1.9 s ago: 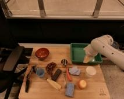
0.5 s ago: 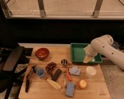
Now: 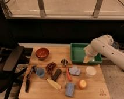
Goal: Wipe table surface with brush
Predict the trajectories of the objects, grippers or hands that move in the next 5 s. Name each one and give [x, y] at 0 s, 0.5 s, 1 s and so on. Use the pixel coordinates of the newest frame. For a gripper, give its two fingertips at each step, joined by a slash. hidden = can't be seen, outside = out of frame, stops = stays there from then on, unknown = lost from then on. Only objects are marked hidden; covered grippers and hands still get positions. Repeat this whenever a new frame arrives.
robot's right gripper: [84, 62]/[84, 50] [84, 61]/[82, 49] [74, 61]/[68, 48] [65, 63]/[57, 52] [66, 63]/[57, 52] [58, 64]/[47, 56] [50, 67]/[38, 61] [44, 71]/[31, 65] [43, 71]/[31, 66] [36, 73]/[23, 70] [33, 77]/[18, 74]

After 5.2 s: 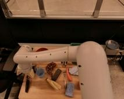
black dish brush: [30, 78] [30, 78] [30, 78] [31, 79] [32, 79] [33, 80] [33, 80] [28, 81] [26, 85] [29, 86] [31, 84]
blue plastic cup: [40, 73] [40, 73] [40, 73] [42, 73] [43, 72] [44, 72] [46, 73] stops
robot's right gripper: [32, 78]/[18, 76] [31, 82]/[17, 79] [31, 82]/[17, 79] [33, 82]/[21, 79] [37, 80]/[26, 77] [35, 80]/[29, 78] [33, 79]/[32, 78] [27, 78]/[26, 78] [23, 83]/[22, 82] [26, 85]/[25, 85] [31, 81]/[30, 81]

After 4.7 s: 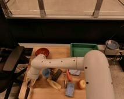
black dish brush: [31, 86] [32, 82] [27, 83] [30, 85] [35, 78] [32, 76] [29, 82] [32, 81] [31, 77] [29, 80] [33, 81]
robot's right gripper: [29, 84]/[28, 84] [31, 80]/[30, 80] [26, 81]/[25, 80] [28, 83]/[27, 83] [35, 77]/[34, 77] [30, 75]/[30, 74] [27, 80]/[27, 80] [31, 80]/[30, 80] [31, 76]/[30, 76] [27, 78]/[26, 78] [31, 82]/[30, 81]

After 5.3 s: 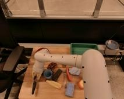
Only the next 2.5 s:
black dish brush: [37, 80] [34, 76] [32, 79] [32, 81] [32, 78] [31, 76]
robot's right gripper: [35, 79]/[34, 79] [32, 75]/[31, 74] [29, 78]/[28, 78] [34, 80]/[33, 80] [34, 74]/[33, 74] [29, 77]/[28, 77]

